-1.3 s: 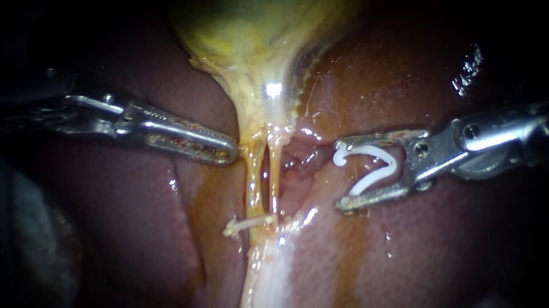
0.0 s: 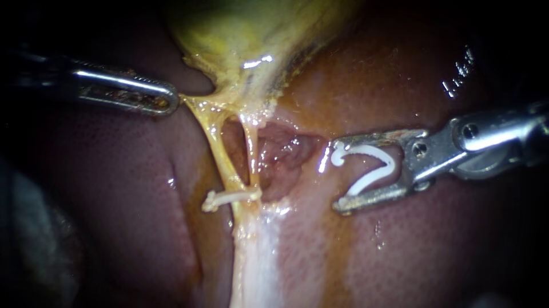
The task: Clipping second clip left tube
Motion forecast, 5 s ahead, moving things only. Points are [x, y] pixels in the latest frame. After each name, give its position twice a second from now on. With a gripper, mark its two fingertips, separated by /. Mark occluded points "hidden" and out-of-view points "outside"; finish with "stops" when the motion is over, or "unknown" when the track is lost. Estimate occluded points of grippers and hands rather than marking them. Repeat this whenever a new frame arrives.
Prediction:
white surgical clip: [365, 169] [322, 175] [285, 180] [275, 179] [264, 178] [242, 184] [226, 189] [220, 199] [216, 209] [213, 211] [209, 211]
beige closed clip: [232, 198] [232, 199] [232, 199] [232, 200] [232, 200] [231, 202] [228, 203] [224, 210] [218, 220] [217, 221] hidden
yellow tissue tube: [225, 164] [225, 164] [226, 165] [226, 166] [226, 166] [225, 166] [222, 166] [218, 171] [212, 178] stops
right gripper: [333, 142]/[335, 208] [291, 146]/[287, 213] [255, 160]/[247, 218] [247, 162]/[237, 215] [239, 164]/[226, 211] [218, 173]/[205, 217] [202, 177]/[190, 223] [193, 186]/[183, 236] [186, 197]/[177, 249] [181, 202]/[173, 246] [176, 208]/[169, 238]

